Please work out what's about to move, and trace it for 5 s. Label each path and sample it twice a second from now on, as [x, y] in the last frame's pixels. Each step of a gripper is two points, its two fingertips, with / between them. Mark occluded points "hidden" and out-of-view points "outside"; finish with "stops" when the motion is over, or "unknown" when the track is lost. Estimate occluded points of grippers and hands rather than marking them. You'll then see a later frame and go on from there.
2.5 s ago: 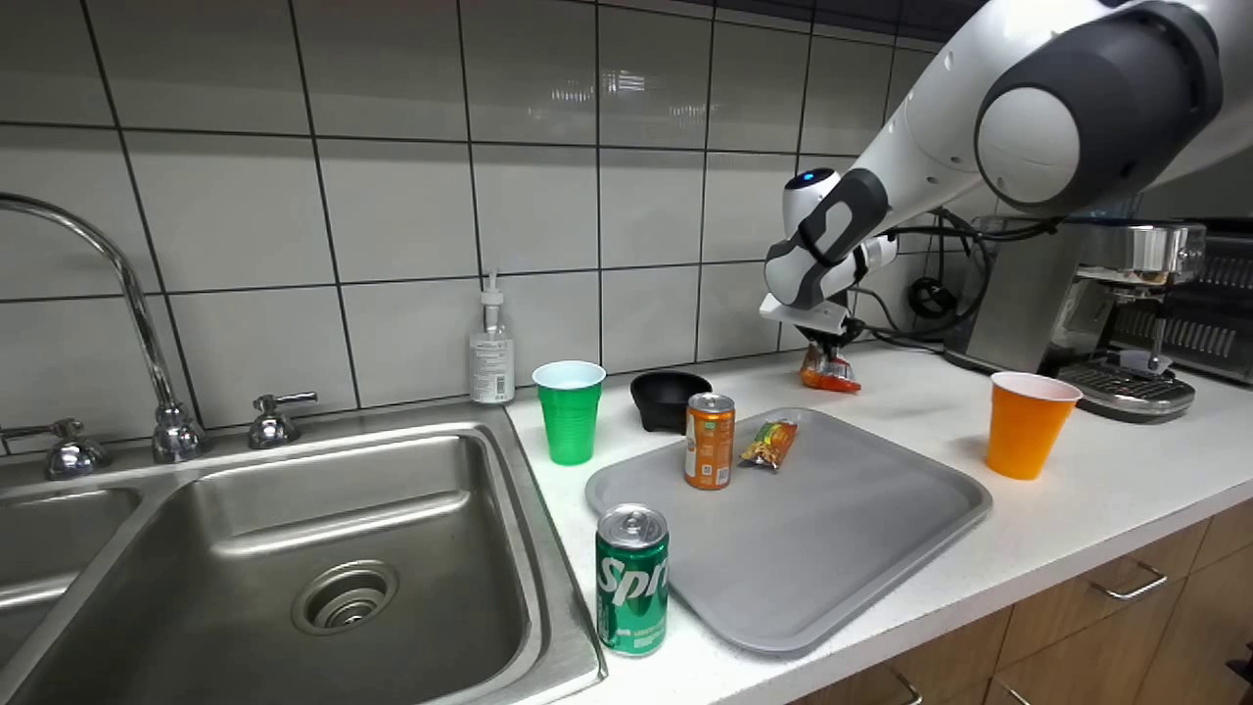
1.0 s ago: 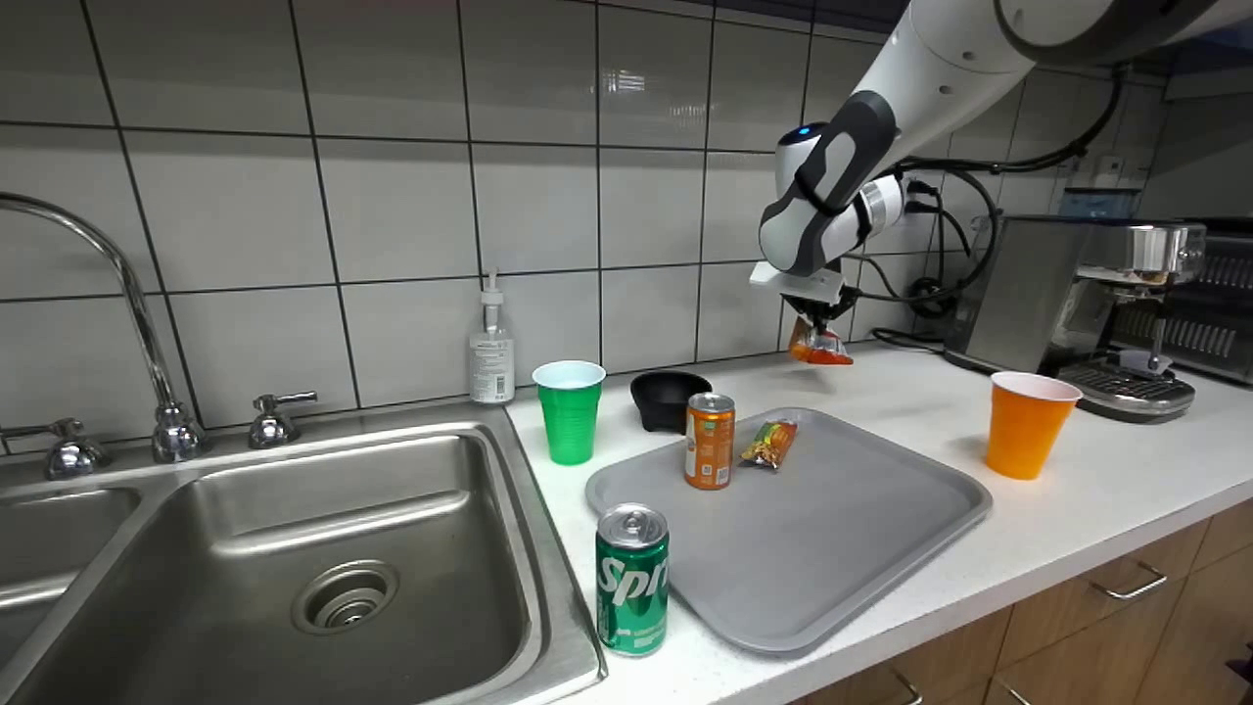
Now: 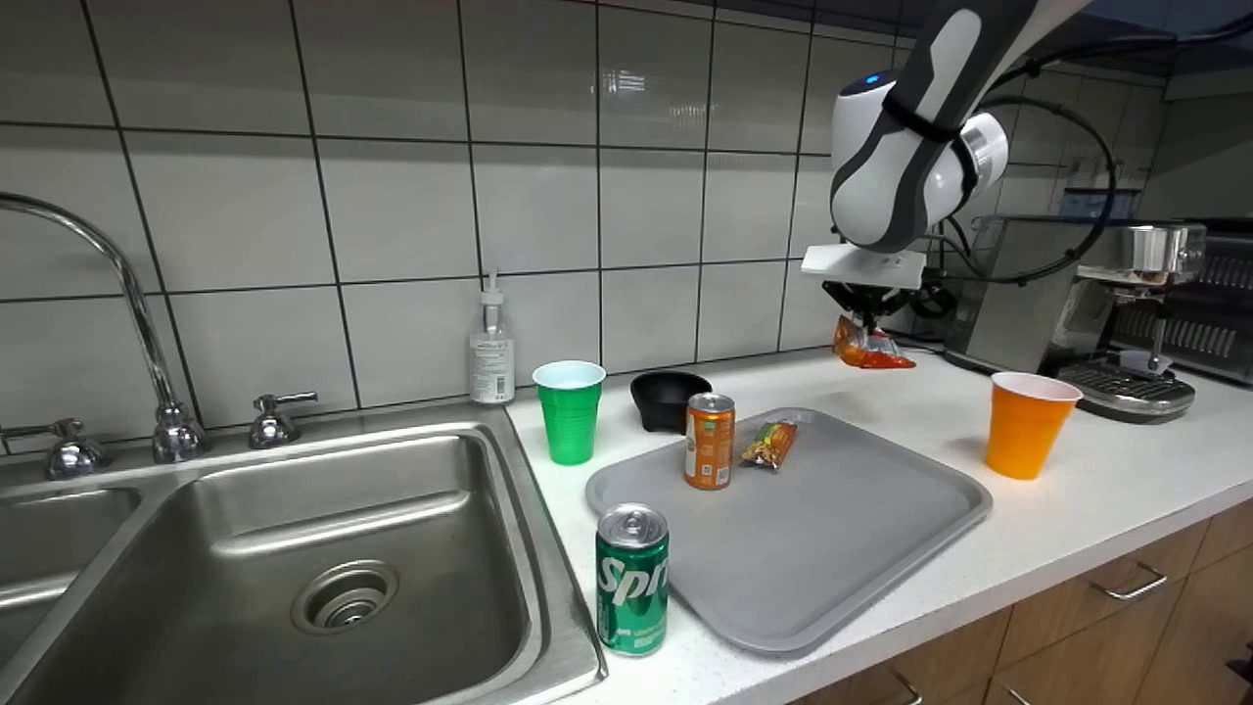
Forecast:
orange chip bag: [869, 345] [868, 365] [866, 386] [860, 411] [846, 439] [832, 460] [820, 479] [816, 495] stops
gripper: [871, 331]/[870, 331] [890, 336]/[889, 336] [883, 355]/[882, 355] [852, 391]/[851, 391] [842, 416]/[840, 416] [823, 436]/[822, 437] [812, 457]/[811, 457] [813, 460]/[798, 464] [850, 440]/[793, 454] [891, 405]/[818, 418] [911, 376]/[838, 385]

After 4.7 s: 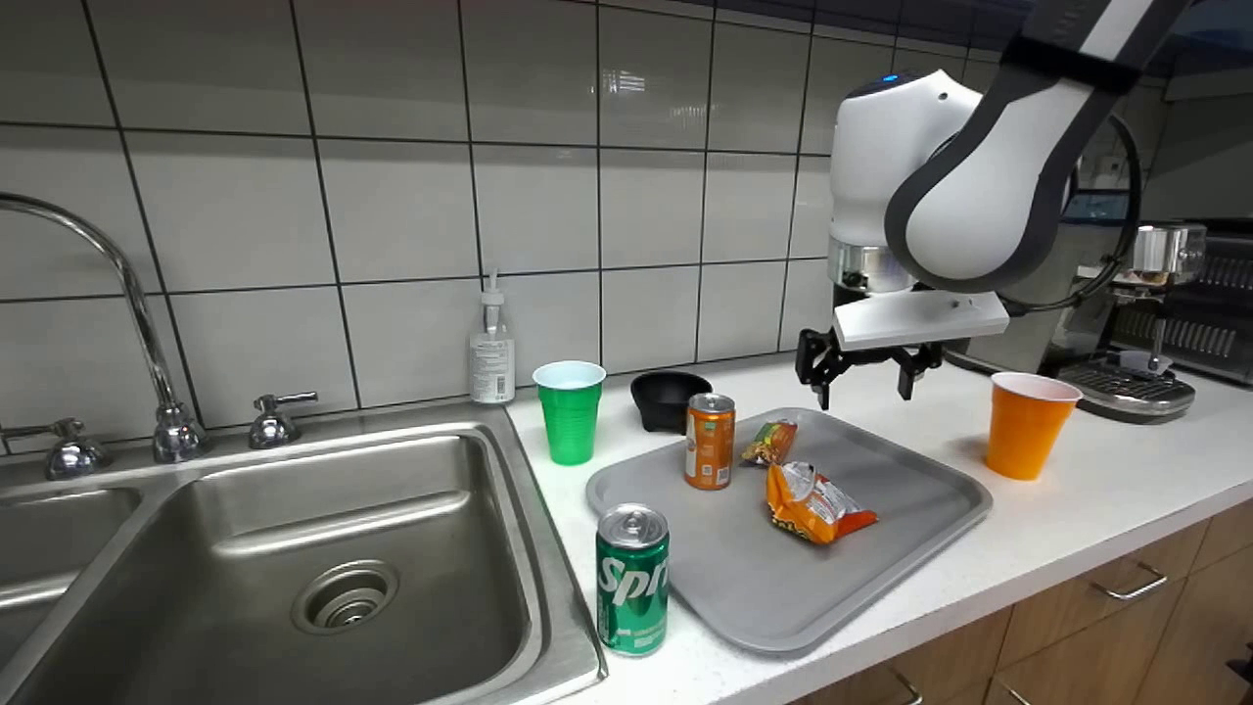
orange plastic cup: [1028, 423] [1028, 423] [1028, 423] [1028, 423] [1028, 423] [1028, 423] [1025, 422] [1014, 417] [1002, 412] [981, 401] [949, 386]
gripper: [899, 395]/[826, 407] [919, 367]/[846, 375] [937, 349]/[864, 352] [965, 347]/[889, 346] [999, 347]/[922, 344] [1017, 358]/[938, 354] [1018, 379]/[941, 375] [996, 390]/[956, 387] [981, 384]/[976, 384] [954, 369]/[950, 368] [925, 353]/[921, 353]

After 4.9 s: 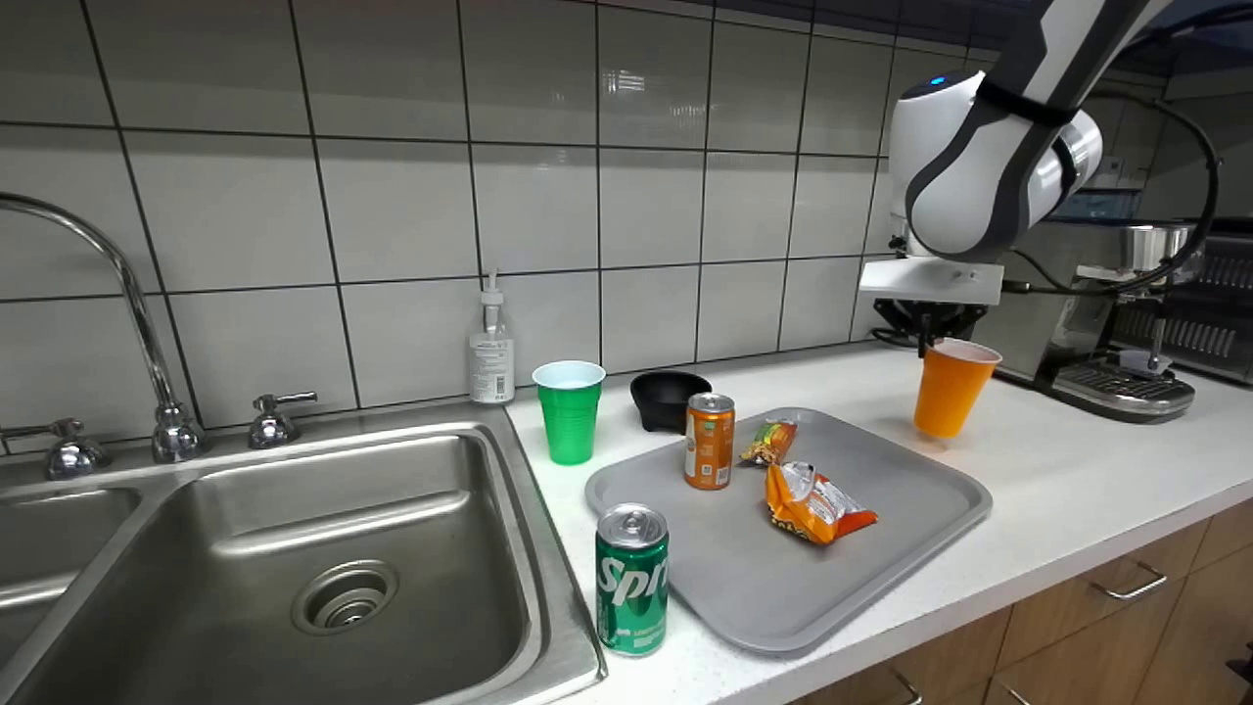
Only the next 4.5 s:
orange plastic cup: [953, 386] [923, 386] [893, 390] [874, 402] [870, 415] [867, 424] stops
gripper: [929, 355]/[925, 354] [900, 349]/[896, 349] [867, 360]/[863, 360] [843, 371]/[839, 371] [838, 387]/[834, 388] [838, 393]/[834, 393] [855, 389]/[813, 394] [866, 366]/[796, 375] [867, 343]/[798, 349] [876, 334]/[807, 339]

